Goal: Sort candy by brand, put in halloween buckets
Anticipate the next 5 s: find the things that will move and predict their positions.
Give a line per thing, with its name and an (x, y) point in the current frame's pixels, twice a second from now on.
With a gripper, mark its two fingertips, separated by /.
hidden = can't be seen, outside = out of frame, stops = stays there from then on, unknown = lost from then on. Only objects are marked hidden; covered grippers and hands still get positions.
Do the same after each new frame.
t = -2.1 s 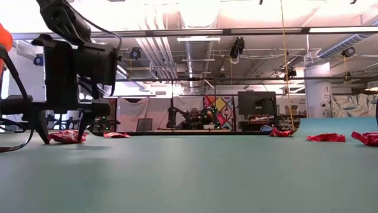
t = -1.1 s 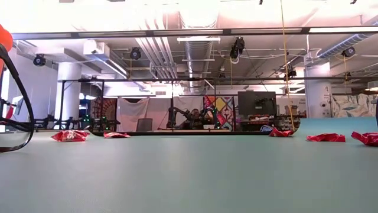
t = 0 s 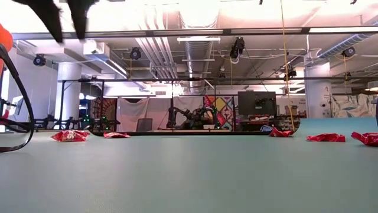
red candy packet: (70, 136) (70, 136) (75, 135) (80, 135) (87, 134) (86, 130) (101, 91) (110, 17) hidden hidden hidden
robot's left gripper: (63, 43)/(82, 42) (86, 115)/(104, 116) (47, 133)/(77, 133) (66, 139)/(92, 134) (71, 142)/(96, 139) (76, 141)/(89, 140) (111, 103)/(112, 103) (108, 4)/(108, 3) outside outside outside

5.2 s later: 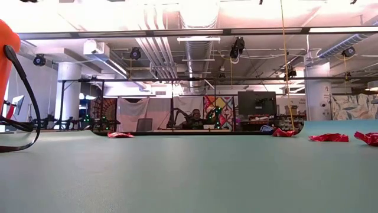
red candy packet: (120, 135) (120, 135) (120, 135) (121, 135) (121, 135) (122, 134) (129, 122) (138, 106) hidden hidden hidden
robot's left gripper: outside outside (75, 33)/(93, 18) (115, 99)/(134, 95) (105, 125)/(124, 120) (109, 136)/(127, 133) (117, 137)/(124, 136) (133, 106)/(135, 106) outside outside outside
robot's right gripper: outside outside outside outside outside outside outside/(247, 0) outside outside outside/(269, 1) (258, 21)/(270, 38)

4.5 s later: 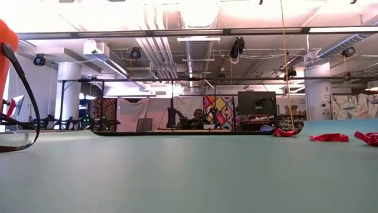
red candy packet: (329, 137) (329, 137) (329, 137) (310, 137) (222, 138) (205, 138) stops
red candy packet: (370, 138) (370, 138) (370, 138) (370, 138) (370, 138) (370, 138) (370, 138) (370, 138) (339, 139) (288, 141) (230, 140)
red candy packet: hidden hidden hidden hidden hidden hidden hidden hidden hidden (341, 142) (274, 140)
robot's left gripper: outside outside (109, 29)/(105, 11) (130, 73)/(132, 64) (152, 91)/(158, 80) (178, 100)/(190, 93) (154, 114)/(160, 111) (167, 102)/(172, 98) (173, 98)/(176, 92) (177, 95)/(179, 88) (180, 90)/(182, 83)
robot's right gripper: outside/(269, 1) (258, 21)/(270, 38) (297, 105)/(320, 102) (304, 142)/(326, 142) (252, 100)/(269, 108) (332, 113)/(345, 112) (377, 124)/outside outside (356, 158)/(356, 158) outside (251, 125)/(251, 125)

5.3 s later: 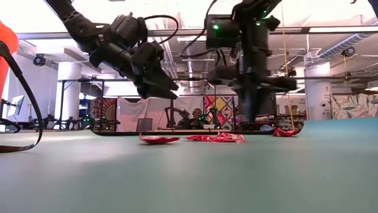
red candy packet: (201, 138) (201, 138) (200, 138) (193, 135) (179, 120) hidden hidden hidden hidden hidden hidden
red candy packet: (159, 140) (149, 139) stops
robot's left gripper: (176, 96)/(177, 88) (193, 111)/(194, 103) (205, 129)/(206, 125) (192, 142)/(192, 144) (179, 139)/(179, 138) (116, 35)/(116, 34) outside outside (50, 29)/(25, 2) (125, 95)/(132, 89) (142, 116)/(155, 111)
robot's right gripper: (251, 128)/(251, 128) (234, 73)/(239, 75) (246, 39)/(256, 47) (255, 36)/(264, 45) (259, 30)/(265, 39) (235, 13)/(239, 22) (215, 11)/(221, 24) outside/(213, 16) outside/(220, 10) outside/(224, 6) outside

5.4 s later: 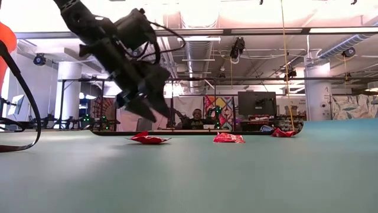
red candy packet: (149, 139) (149, 139) (149, 139) (151, 139) (129, 131) hidden hidden hidden hidden hidden hidden
robot's left gripper: (155, 121)/(168, 118) (162, 127)/(174, 124) (147, 119)/(159, 116) (144, 146)/(161, 146) (136, 147)/(142, 148) (53, 15)/(51, 9) outside outside (176, 63)/(188, 48) (209, 119)/(225, 114) (226, 144)/(243, 145)
robot's right gripper: outside (254, 2)/(257, 19) (255, 7)/(259, 26) (256, 10)/(261, 29) outside/(262, 15) (253, 1)/(258, 17) (239, 8)/(248, 22) outside/(248, 8) outside/(279, 18) (294, 33)/(289, 48) (296, 42)/(297, 58)

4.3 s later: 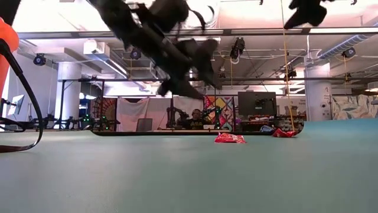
red candy packet: (229, 138) (229, 137) (229, 137) (121, 6) hidden hidden hidden hidden hidden hidden hidden
red candy packet: (284, 133) (284, 133) (284, 133) (284, 133) (284, 133) (284, 133) (284, 133) (286, 133) (237, 136) (195, 138) (187, 138)
robot's left gripper: (204, 96)/(219, 86) (225, 138)/(243, 137) (229, 141)/(233, 142) (134, 14)/(134, 13) outside outside (44, 6)/outside (90, 23)/(91, 19) (99, 16)/(104, 11) (127, 48)/(132, 39) (158, 94)/(171, 84)
robot's right gripper: (289, 14)/(285, 31) (294, 44)/(295, 60) (305, 30)/(303, 45) (310, 2)/(299, 20) (284, 56)/(294, 65) (279, 108)/(288, 107) (286, 128)/(286, 128) (284, 138)/(284, 138) (248, 142)/(248, 142) (172, 82)/(173, 83) (238, 25)/(245, 34)

